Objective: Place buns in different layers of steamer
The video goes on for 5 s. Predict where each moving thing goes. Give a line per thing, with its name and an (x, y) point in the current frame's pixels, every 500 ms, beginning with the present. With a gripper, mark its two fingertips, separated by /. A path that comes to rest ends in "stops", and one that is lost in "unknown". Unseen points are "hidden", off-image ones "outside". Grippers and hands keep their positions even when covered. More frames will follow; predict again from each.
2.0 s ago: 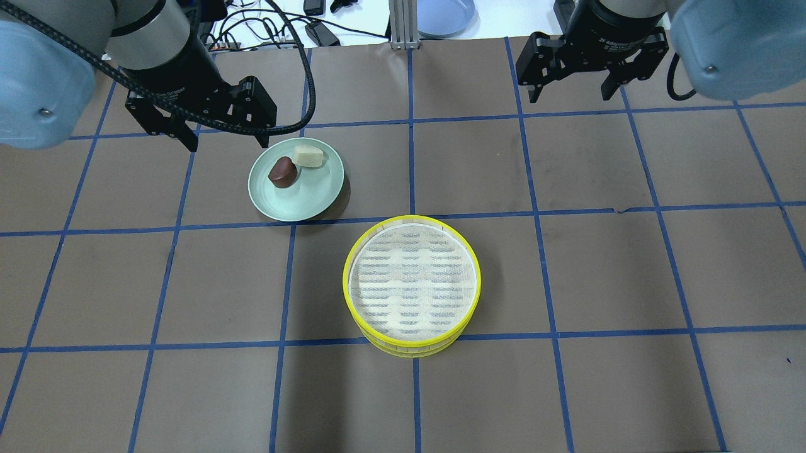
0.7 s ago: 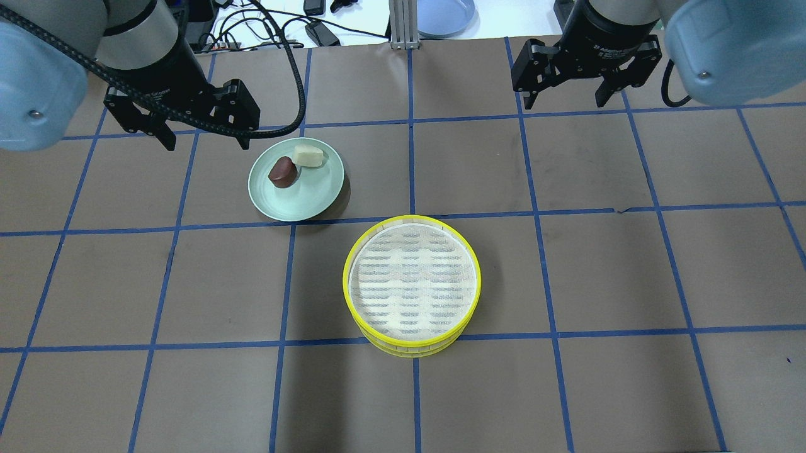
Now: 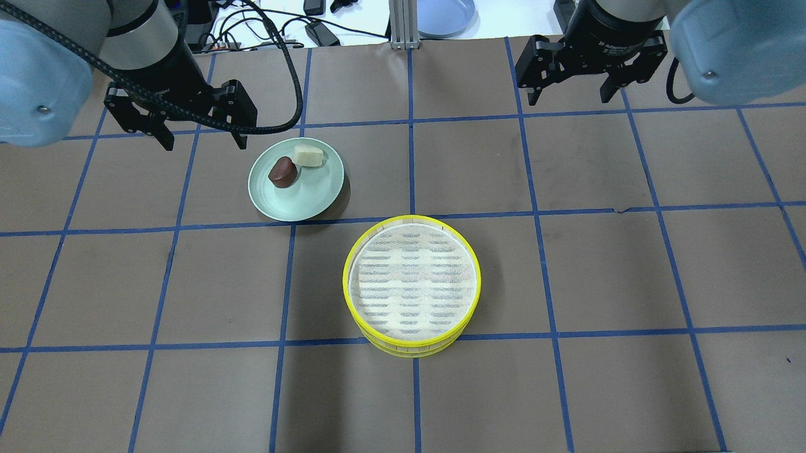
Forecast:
white bun: (309, 156) (309, 156) (309, 156) (309, 156) (309, 156) (309, 156) (309, 156) (299, 143) (286, 127) (319, 144) (356, 172)
yellow-rimmed steamer layer: (412, 283) (412, 283) (412, 283) (412, 283) (412, 283) (412, 283) (412, 283) (415, 261) (448, 208) (496, 182) (530, 177)
yellow-rimmed steamer layer: (412, 296) (412, 296) (412, 296) (412, 296) (412, 296) (412, 296) (412, 296) (415, 275) (428, 260) stops
robot's left gripper: (175, 146)/(242, 144) (203, 124)/(261, 122) (233, 105)/(283, 107) (259, 107)/(302, 117) (281, 118)/(318, 132) (290, 144)/(325, 158) (294, 151)/(320, 161) (298, 141)/(304, 143) (285, 121)/(289, 122) (308, 137)/(312, 137) (354, 172)/(359, 171)
robot's right gripper: (533, 99)/(600, 97) (534, 100)/(602, 98) (531, 106)/(598, 105) (518, 137)/(581, 135) (470, 212)/(527, 211) (448, 257)/(499, 255) (460, 263)/(489, 260) (479, 252)/(484, 252) (524, 191)/(529, 191) (578, 160)/(583, 160) (600, 170)/(605, 170)

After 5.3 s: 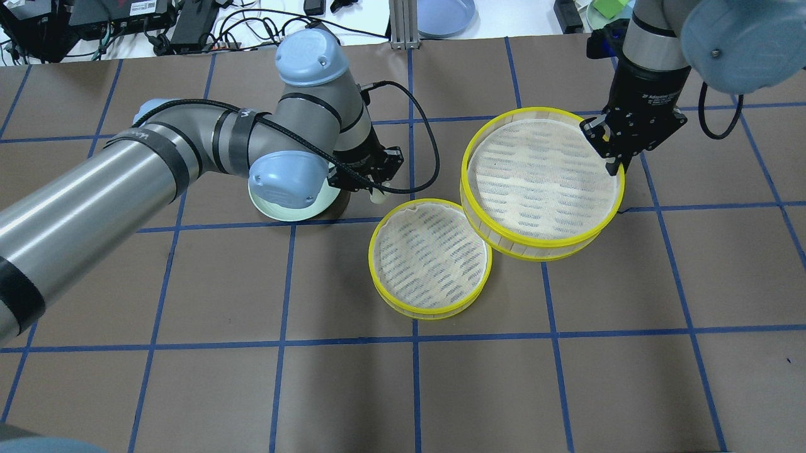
white bun: (377, 194) (393, 218) (382, 240) (408, 263) (434, 287) hidden hidden hidden hidden hidden hidden
yellow-rimmed steamer layer: (542, 184) (551, 184) (557, 183) (555, 185) (554, 187) (512, 208) (460, 234) (427, 252) (432, 249) stops
robot's left gripper: (379, 196)/(384, 195) (397, 227)/(402, 225) (374, 244)/(416, 227) (376, 243)/(423, 223) (361, 224)/(409, 205) (273, 172)/(320, 162) (233, 150)/(279, 156) (241, 149)/(283, 160) (249, 161)/(288, 172) (264, 157)/(302, 167) (276, 165)/(303, 172)
robot's right gripper: (616, 170)/(621, 169) (624, 169)/(629, 168) (627, 169)/(633, 168) (629, 170)/(635, 169) (621, 183)/(627, 182) (559, 204)/(564, 203) (491, 232)/(496, 231) (490, 242)/(494, 242) (499, 239)/(503, 238) (498, 243)/(503, 242) (493, 246)/(507, 244)

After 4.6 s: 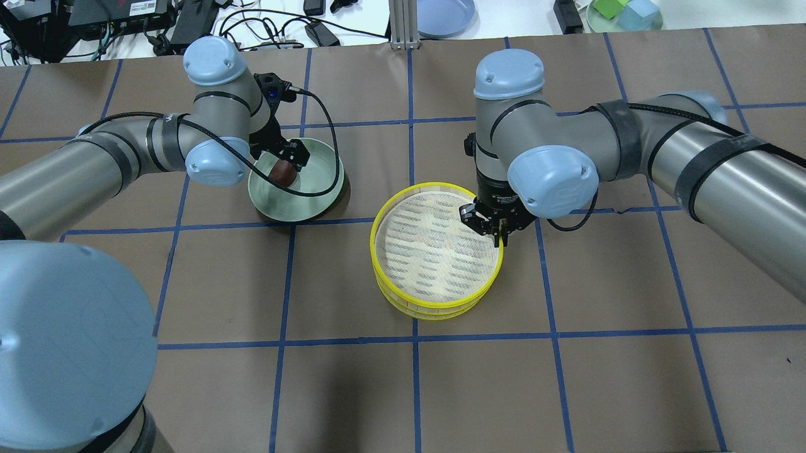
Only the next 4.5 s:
brown bun: (282, 172) (280, 168) (277, 164) (275, 161) (280, 159) (324, 165) (390, 185) (452, 214) (467, 221) (467, 221)
robot's left gripper: (267, 158)/(304, 168) (278, 166)/(301, 171) (282, 162)/(289, 164) (281, 153)/(286, 154) (287, 150)/(293, 150) (359, 160)/(364, 158) (421, 200)/(427, 197) (422, 222)/(460, 200) (369, 192)/(416, 170) (253, 150)/(304, 144)
robot's right gripper: (498, 244)/(503, 243) (494, 245)/(506, 244) (497, 242)/(501, 242) (489, 244)/(506, 243) (471, 190)/(523, 187) (492, 100)/(557, 103) (529, 83)/(595, 89) (550, 96)/(619, 99) (553, 97)/(625, 100) (559, 105)/(633, 107)

